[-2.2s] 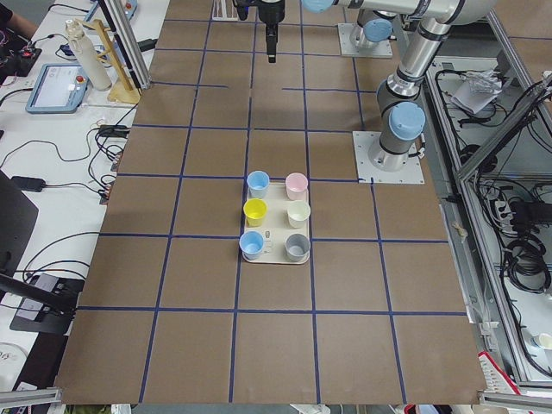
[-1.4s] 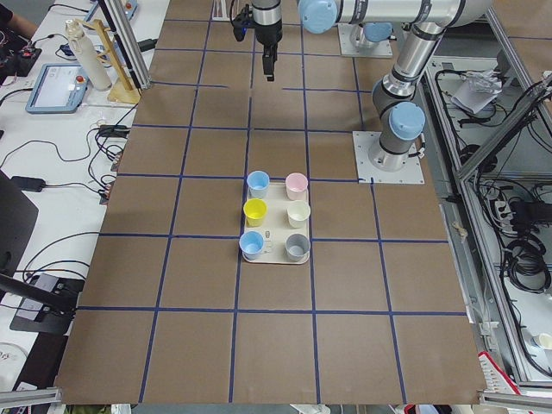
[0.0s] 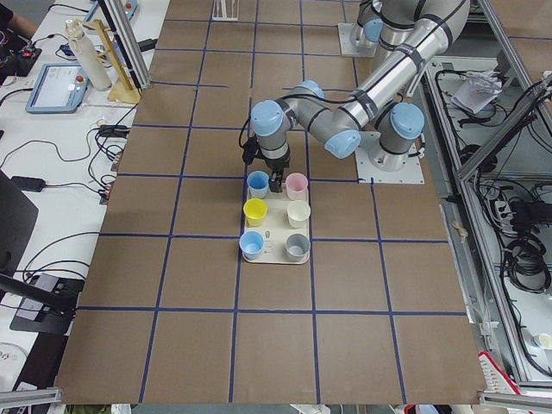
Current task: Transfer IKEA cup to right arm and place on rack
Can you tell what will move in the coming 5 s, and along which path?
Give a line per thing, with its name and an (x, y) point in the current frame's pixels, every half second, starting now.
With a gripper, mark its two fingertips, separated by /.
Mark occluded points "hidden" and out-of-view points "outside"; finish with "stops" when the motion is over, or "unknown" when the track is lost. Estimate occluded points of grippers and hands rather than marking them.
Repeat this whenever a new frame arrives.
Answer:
pink cup: (296, 186) (296, 186) (296, 186) (296, 187) (296, 187) (296, 185) (295, 184) (293, 162) (289, 122) (285, 85) hidden
robot's left gripper: (280, 190)/(286, 168) (284, 199)/(291, 177) (285, 200)/(294, 180) (286, 199)/(295, 179) (286, 199)/(295, 181) (288, 195)/(292, 187) (291, 191)/(291, 190) (290, 184)/(290, 184) (289, 148)/(289, 147) (281, 93)/(282, 92) (273, 40)/(273, 40)

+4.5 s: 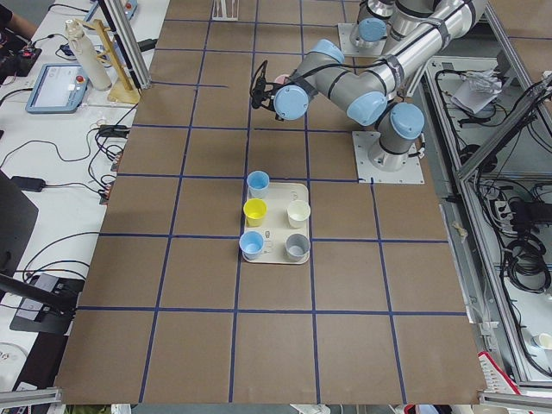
robot's left gripper: (282, 95)/(282, 95) (273, 42)/(273, 42) (270, 7)/(270, 7) outside outside outside outside outside outside (277, 12)/outside (271, 49)/(273, 23)

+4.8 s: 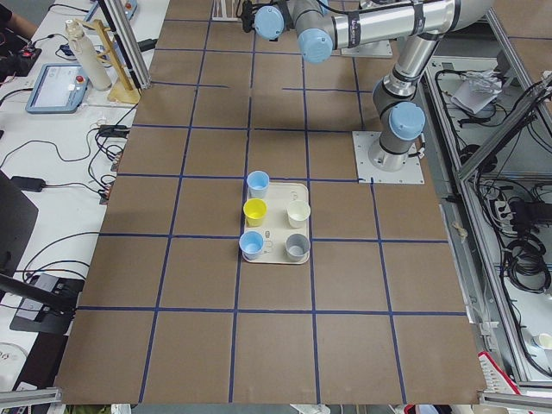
robot's left gripper: (275, 31)/(276, 2) (265, 68)/(267, 44) (255, 76)/(258, 57) (253, 58)/(257, 42) (250, 69)/(252, 51) (255, 75)/(256, 57) (256, 73)/(256, 55) (259, 71)/(261, 52) (253, 64)/(255, 46) (253, 57)/(255, 39) (253, 65)/(256, 48)

